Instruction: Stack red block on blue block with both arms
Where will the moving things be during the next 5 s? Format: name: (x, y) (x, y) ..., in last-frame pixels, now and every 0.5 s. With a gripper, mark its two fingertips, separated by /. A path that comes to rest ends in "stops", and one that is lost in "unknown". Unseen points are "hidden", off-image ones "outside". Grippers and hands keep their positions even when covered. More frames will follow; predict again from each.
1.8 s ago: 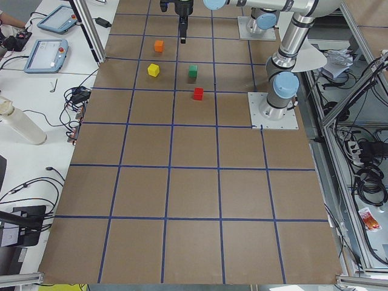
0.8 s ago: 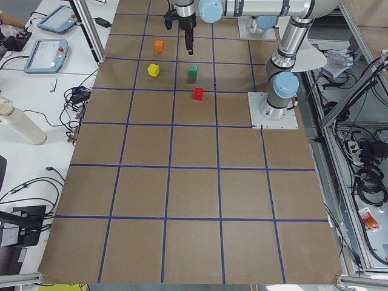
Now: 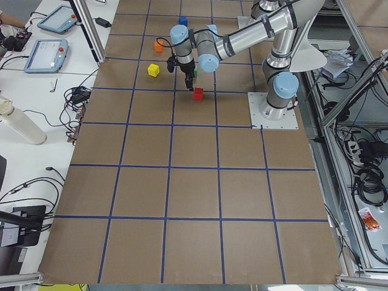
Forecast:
red block: (198, 94) (193, 89) (188, 85) (183, 79) (180, 70) (177, 60) (175, 56) stops
robot's left gripper: (195, 97)/(196, 85) (199, 103)/(200, 91) (194, 100)/(195, 93) (181, 84)/(182, 77) (173, 62)/(174, 55) (174, 59)/(175, 53) (173, 61)/(175, 53) (170, 55)/(172, 45) (169, 54)/(173, 43) (179, 45)/(183, 33) (182, 42)/(186, 30)
robot's right gripper: outside outside outside outside outside outside outside outside (184, 6)/outside (175, 23)/(174, 15) (172, 43)/(169, 34)

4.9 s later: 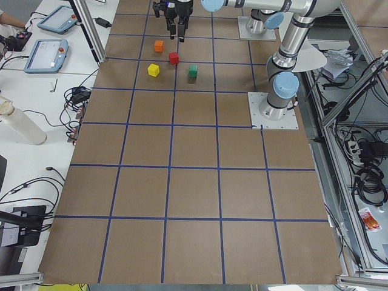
red block: (174, 58) (174, 58) (174, 57) (174, 52) (173, 49) hidden hidden hidden (180, 11) (181, 12) (182, 14)
robot's left gripper: (182, 42)/(186, 30) (183, 41)/(187, 29) (185, 43)/(188, 30) (183, 47)/(186, 35) (184, 47)/(188, 35) (186, 52)/(187, 40) (183, 57)/(183, 44) (186, 43)/(188, 32) stops
robot's right gripper: (172, 41)/(169, 32) (173, 54)/(170, 46) (175, 60)/(171, 52) (176, 61)/(173, 56) (175, 50)/(173, 45) (176, 22)/(175, 17) (180, 11)/(178, 7) (182, 9)/(179, 6) (183, 13)/(180, 9) (184, 15)/(181, 11) (185, 16)/(182, 12)

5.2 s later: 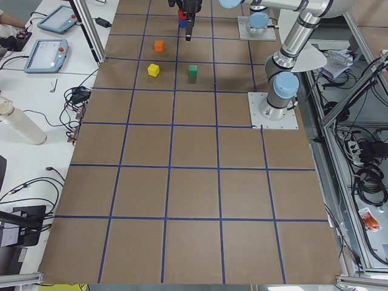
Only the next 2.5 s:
robot's right gripper: (185, 16)/(182, 12) (185, 15)/(180, 9) (183, 5)/outside outside outside outside

